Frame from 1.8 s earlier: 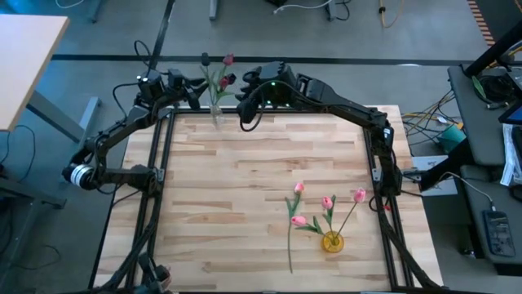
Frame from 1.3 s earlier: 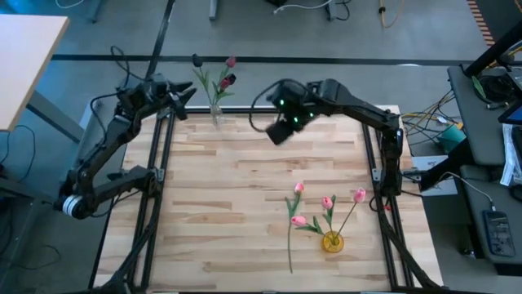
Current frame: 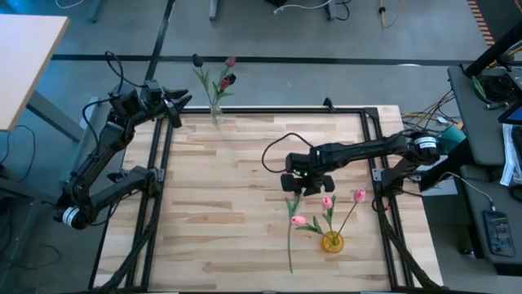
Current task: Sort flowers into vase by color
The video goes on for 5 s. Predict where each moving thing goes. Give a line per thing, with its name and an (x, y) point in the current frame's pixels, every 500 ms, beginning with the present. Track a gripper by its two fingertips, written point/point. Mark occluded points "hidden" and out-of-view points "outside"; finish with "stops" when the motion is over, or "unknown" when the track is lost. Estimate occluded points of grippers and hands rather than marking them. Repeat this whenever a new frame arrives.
pink tulip: (292, 220) (292, 220) (293, 217) (301, 198) (331, 180) (360, 163) (367, 167) (374, 171) (359, 195) (351, 213) (357, 216)
robot's right gripper: (296, 195)/(303, 195) (294, 201)/(302, 201) (293, 202)/(296, 201) (298, 175)/(298, 175) (326, 142)/(326, 142) (355, 150)/(355, 150) (357, 154)/(357, 154) (361, 159)/(361, 159) (342, 185)/(342, 185) (355, 210)/(355, 210) (357, 210)/(357, 210)

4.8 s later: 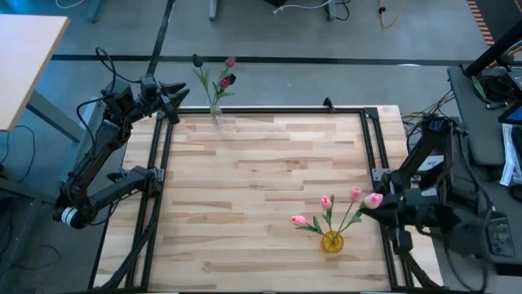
pink tulip: (358, 215) (356, 218) (354, 217) (350, 220) (346, 223) (345, 225) (323, 223) stops
robot's left gripper: (186, 85)/(189, 90) (187, 86)/(190, 91) (184, 86)/(188, 91) (186, 88)/(189, 93) (203, 114)/(203, 116) (210, 137)/(210, 137) (212, 148)/(212, 148) (223, 156)/(223, 156) (230, 155)/(230, 155) (239, 154)/(239, 154) (230, 158)/(230, 158)
robot's right gripper: (360, 208)/(360, 208) (356, 212)/(356, 212) (355, 208)/(355, 208) (351, 215)/(351, 215) (348, 219)/(349, 213) (354, 230)/(355, 220) (362, 239)/(362, 229) (347, 210)/(347, 210) (319, 179)/(319, 179) (305, 151)/(305, 151) (308, 153)/(308, 153)

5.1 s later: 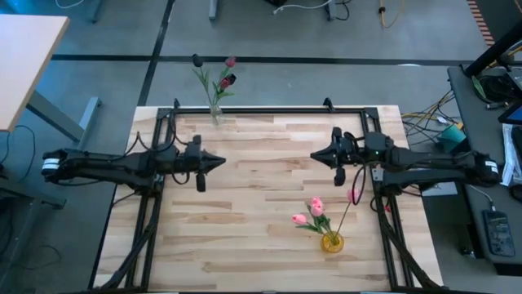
robot's left gripper: (227, 160)/(227, 160) (215, 162)/(215, 162) (205, 161)/(205, 161) (204, 161)/(204, 161) (206, 164)/(206, 164) stops
robot's right gripper: (309, 155)/(309, 155) (322, 157)/(322, 157) (332, 159)/(332, 159) (329, 163)/(329, 163) stops

